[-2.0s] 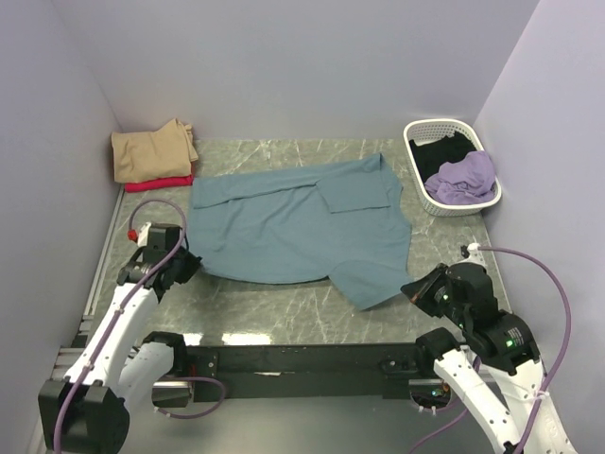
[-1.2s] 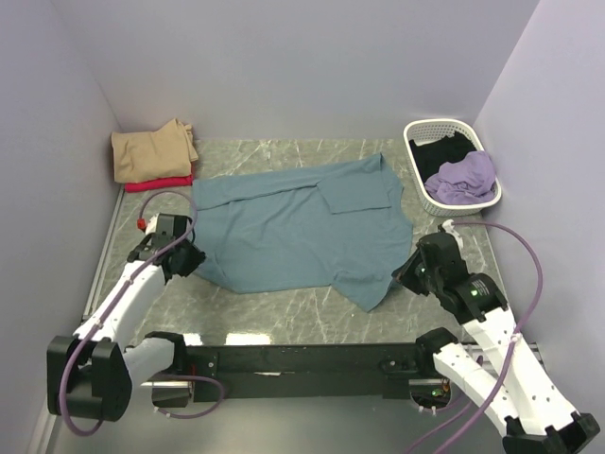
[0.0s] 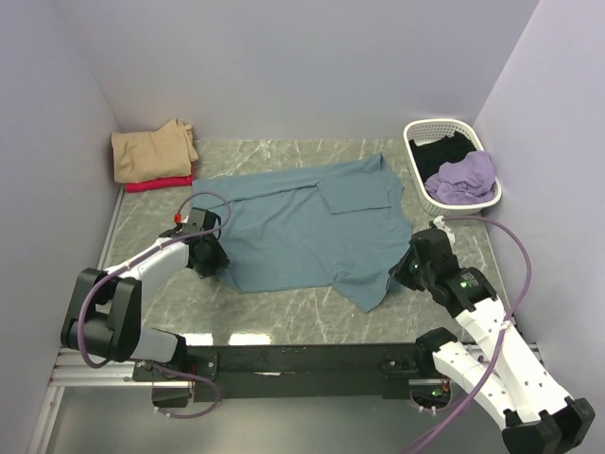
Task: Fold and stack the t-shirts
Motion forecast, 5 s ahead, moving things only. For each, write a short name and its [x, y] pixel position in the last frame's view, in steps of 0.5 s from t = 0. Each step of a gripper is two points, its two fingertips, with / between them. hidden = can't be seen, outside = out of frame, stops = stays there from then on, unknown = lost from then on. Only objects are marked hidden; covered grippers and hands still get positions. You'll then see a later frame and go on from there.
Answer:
blue t-shirt: [308, 230] [308, 230] [308, 230] [308, 230] [308, 230] [308, 228] [307, 224] [305, 217] [305, 215] stops
robot's left gripper: [213, 272]/[225, 265] [209, 268]/[224, 259] [214, 268]/[220, 264] [216, 268]/[219, 266] [217, 268]/[217, 268] [211, 267]/[211, 267] [199, 259]/[199, 259] [201, 243]/[201, 243] [199, 236]/[199, 236] [196, 242]/[200, 240] [182, 239]/[206, 227]
robot's right gripper: [391, 271]/[391, 271] [391, 270]/[391, 270] [391, 270]/[391, 270] [391, 270]/[391, 270] [393, 269]/[393, 269] [402, 263]/[402, 263] [411, 250]/[411, 250] [411, 226]/[411, 226] [406, 213]/[406, 213] [400, 203]/[400, 203] [399, 187]/[402, 189]

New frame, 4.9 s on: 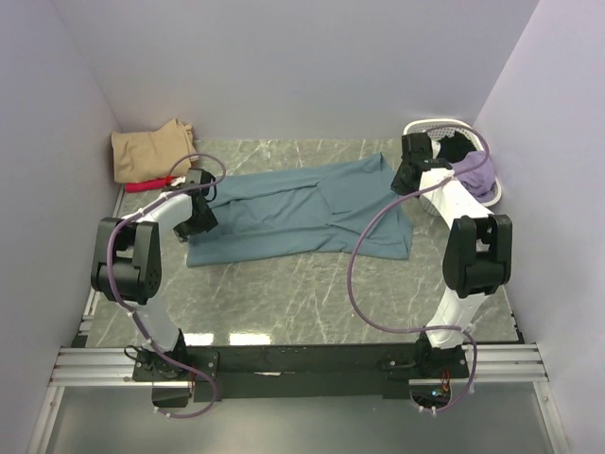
robot's left gripper: [186, 240]/[205, 230] [178, 220]/[206, 203] [199, 233]/[226, 218] [203, 235]/[230, 221] [204, 237]/[231, 223] [201, 242]/[229, 229] stops
robot's right gripper: [400, 192]/[401, 192] [387, 182]/[402, 188] [368, 226]/[380, 233] [362, 225]/[373, 231] [365, 229]/[365, 229] [356, 186]/[356, 186] [338, 181]/[338, 181] [338, 175]/[348, 180] [349, 178]/[360, 183] [330, 182]/[341, 186] [330, 190]/[342, 193]

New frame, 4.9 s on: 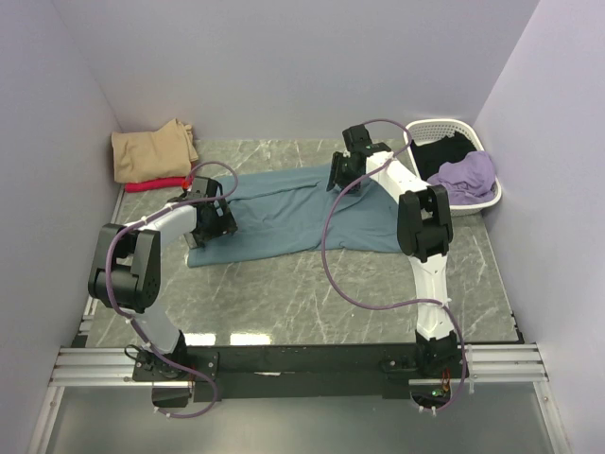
robot's left gripper: [203, 245]/[231, 233] [203, 244]/[231, 232] [203, 244]/[231, 232] [203, 244]/[231, 232] [204, 243]/[231, 232] [210, 241]/[238, 231] [214, 237]/[243, 229] [196, 256]/[225, 243] [190, 261]/[218, 247] [191, 249]/[221, 237] [193, 263]/[223, 252]
robot's right gripper: [329, 190]/[341, 193] [333, 191]/[341, 193] [335, 193]/[335, 193] [327, 175]/[327, 175] [323, 183]/[330, 184] [354, 178]/[364, 181] [370, 201]/[380, 205] [372, 209]/[382, 213] [373, 228]/[383, 232] [389, 233]/[400, 237] [397, 243]/[409, 247]

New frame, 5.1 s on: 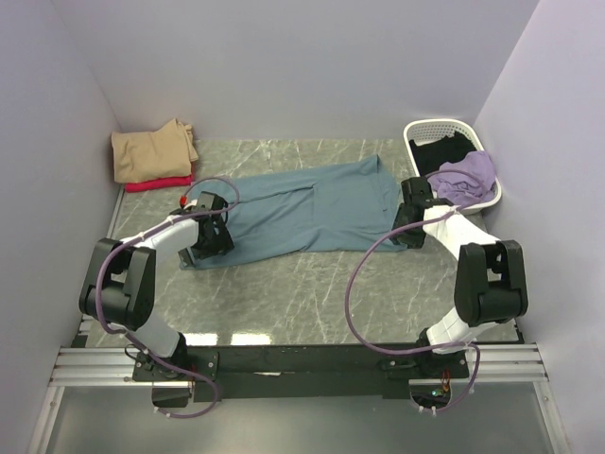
blue t-shirt: [298, 213] [298, 213] [298, 213] [302, 213] [303, 214] [303, 214] [303, 214] [304, 222] [304, 235] [300, 254] [293, 261]
robot's left gripper: [194, 264]/[223, 252] [194, 263]/[223, 252] [190, 260]/[219, 249] [185, 263]/[215, 253] [172, 250]/[203, 239] [206, 202]/[236, 194] [212, 214]/[240, 207] [211, 237]/[239, 227] [226, 270]/[256, 262] [243, 322]/[276, 318] [244, 242]/[277, 233]
robot's right gripper: [396, 242]/[408, 246] [397, 248]/[397, 248] [408, 246]/[408, 246] [414, 235]/[414, 235] [406, 218]/[428, 227] [376, 204]/[395, 215] [368, 201]/[387, 212] [362, 190]/[382, 199] [346, 178]/[370, 187] [319, 179]/[341, 185] [343, 151]/[368, 157]

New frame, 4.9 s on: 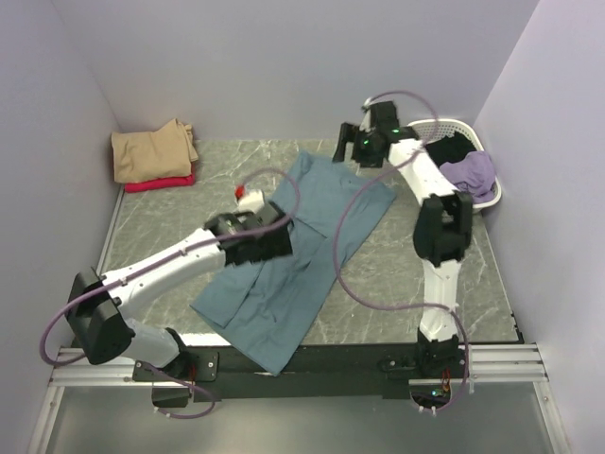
robot's left gripper: [248, 257]/[283, 249] [248, 180]/[278, 176] [257, 161]/[280, 156] [278, 170]/[295, 167] [289, 175]/[290, 174] [286, 180]/[286, 180] [251, 192]/[253, 191] [237, 192]/[258, 179] [232, 257]/[259, 243] [218, 310]/[246, 290] [206, 317]/[234, 295]
robot's right gripper: [335, 160]/[360, 165] [373, 195]/[396, 209] [375, 195]/[396, 211] [371, 186]/[390, 202] [364, 182]/[379, 195] [351, 170]/[363, 179] [337, 161]/[353, 173] [357, 154]/[378, 166] [354, 251]/[376, 261] [338, 306]/[359, 313] [317, 324]/[339, 330]

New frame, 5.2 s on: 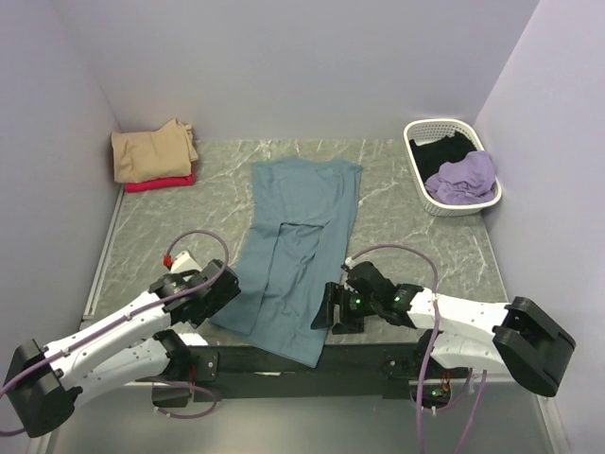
blue t-shirt: [292, 259] [292, 259] [295, 260] [303, 262] stops
robot's left gripper: [206, 313]/[233, 291] [206, 314]/[234, 293] [208, 308]/[237, 288] [211, 304]/[241, 286] [223, 271]/[255, 257] [249, 180]/[277, 171] [273, 184]/[297, 177] [280, 181]/[302, 174] [283, 181]/[300, 175] [291, 178]/[291, 178] [287, 181]/[287, 181]
robot's right gripper: [312, 326]/[331, 331] [314, 334]/[314, 334] [331, 328]/[331, 328] [356, 335]/[356, 335] [347, 289]/[375, 298] [346, 190]/[372, 198] [357, 185]/[381, 194] [357, 187]/[380, 196] [356, 187]/[379, 196] stops

